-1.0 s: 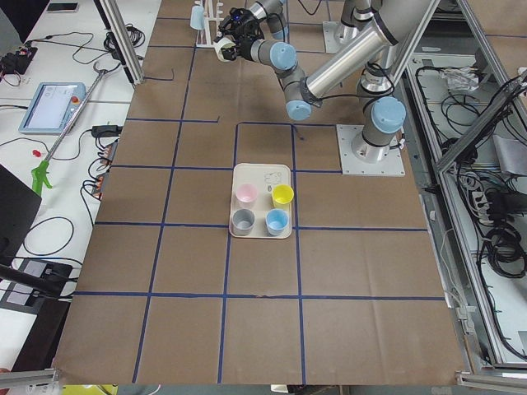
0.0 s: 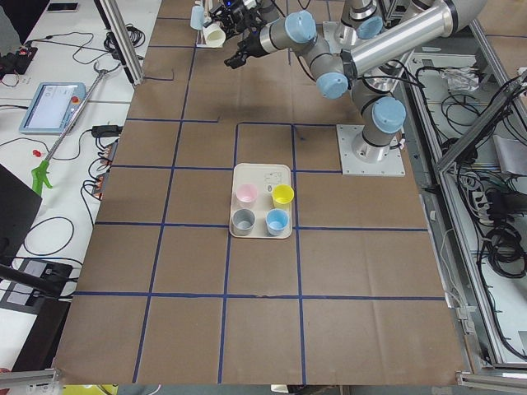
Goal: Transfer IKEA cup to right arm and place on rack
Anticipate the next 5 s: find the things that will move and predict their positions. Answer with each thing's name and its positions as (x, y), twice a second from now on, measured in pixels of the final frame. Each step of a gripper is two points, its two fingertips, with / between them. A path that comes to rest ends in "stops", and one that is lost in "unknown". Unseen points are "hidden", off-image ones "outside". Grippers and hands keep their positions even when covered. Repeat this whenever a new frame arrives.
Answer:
robot's left gripper: (226, 63)/(238, 47) (221, 60)/(230, 41) (227, 62)/(231, 43) (242, 70)/(243, 54) (245, 71)/(247, 56) (245, 71)/(247, 56) (245, 69)/(247, 53) (243, 72)/(246, 55) stops
robot's right gripper: (205, 29)/(212, 41) (198, 12)/(202, 19) outside outside outside outside outside outside outside outside outside

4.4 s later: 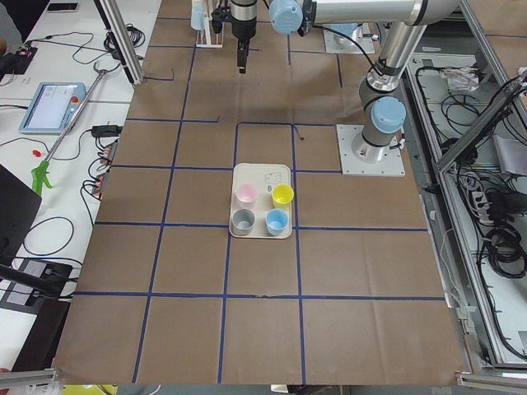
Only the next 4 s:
robot's right gripper: outside outside outside outside outside outside (266, 2)/outside stops

